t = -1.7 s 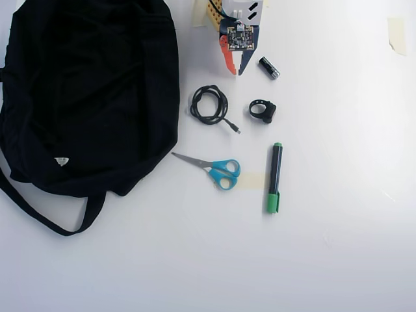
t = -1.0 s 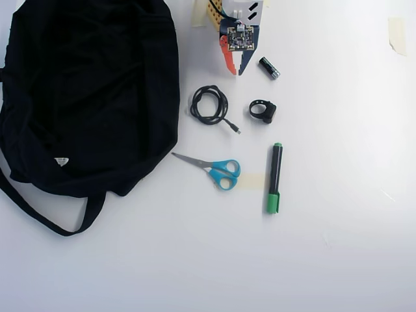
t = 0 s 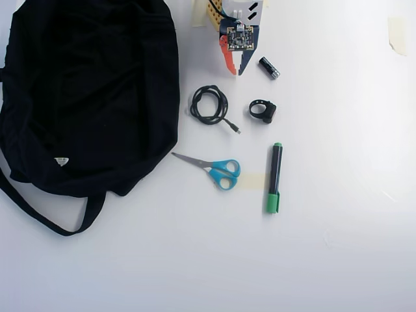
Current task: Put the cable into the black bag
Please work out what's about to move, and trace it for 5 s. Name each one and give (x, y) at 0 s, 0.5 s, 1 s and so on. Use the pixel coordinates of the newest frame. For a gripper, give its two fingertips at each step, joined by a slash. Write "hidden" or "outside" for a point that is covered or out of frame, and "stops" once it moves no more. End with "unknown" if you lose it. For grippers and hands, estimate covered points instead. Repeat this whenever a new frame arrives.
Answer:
gripper: (240, 81)/(240, 80) (240, 82)/(240, 82) (246, 96)/(246, 96) (265, 116)/(265, 116) (282, 149)/(281, 149) (269, 171)/(268, 171) (271, 171)/(271, 171) (258, 171)/(258, 171) (263, 171)/(263, 171) (266, 172)/(266, 172) (260, 172)/(260, 172)

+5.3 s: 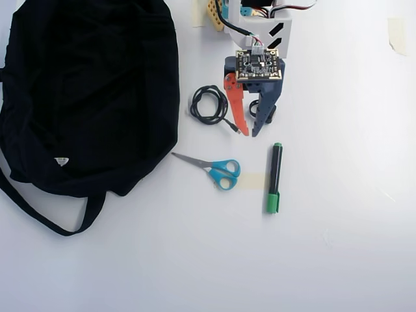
gripper: (255, 151)/(255, 151) (253, 122)/(253, 122) (255, 111)/(255, 111) (253, 99)/(253, 99) (241, 95)/(231, 86) (238, 106)/(228, 97) (235, 111)/(225, 102) (232, 112)/(223, 103) (230, 116)/(214, 98) (238, 116)/(220, 98) (248, 115)/(230, 98)

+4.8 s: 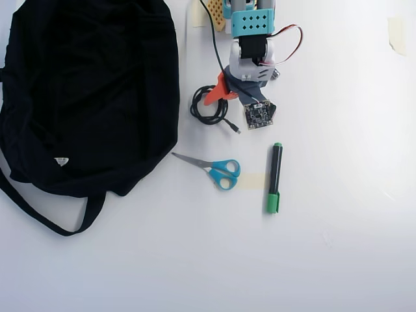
coiled black cable: (211, 107) (211, 107) (211, 107) (211, 107) (212, 107) (218, 108) (221, 106) (221, 107) (221, 106) (214, 98) (196, 88)
gripper: (248, 115)/(229, 98) (248, 115)/(229, 98) (247, 111)/(229, 95) (242, 119)/(226, 103) (240, 120)/(230, 109) (237, 121)/(234, 117) (237, 121)/(236, 120) (238, 123)/(237, 121) (240, 126)/(239, 125) (236, 113)/(234, 112) (223, 115)/(222, 113)

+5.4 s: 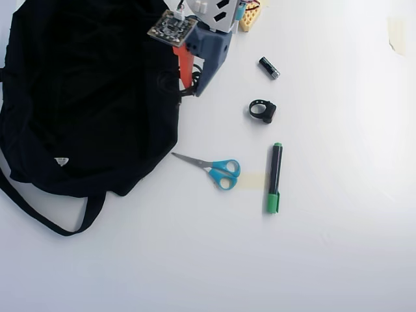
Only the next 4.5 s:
coiled black cable: (178, 81) (100, 31) (89, 57) (85, 68) stops
gripper: (194, 111)/(193, 109) (101, 60)/(102, 59) (78, 88)/(90, 77) (222, 109)/(221, 109) (248, 81)/(247, 81) (247, 71)/(247, 71) (244, 78)/(244, 78) stops

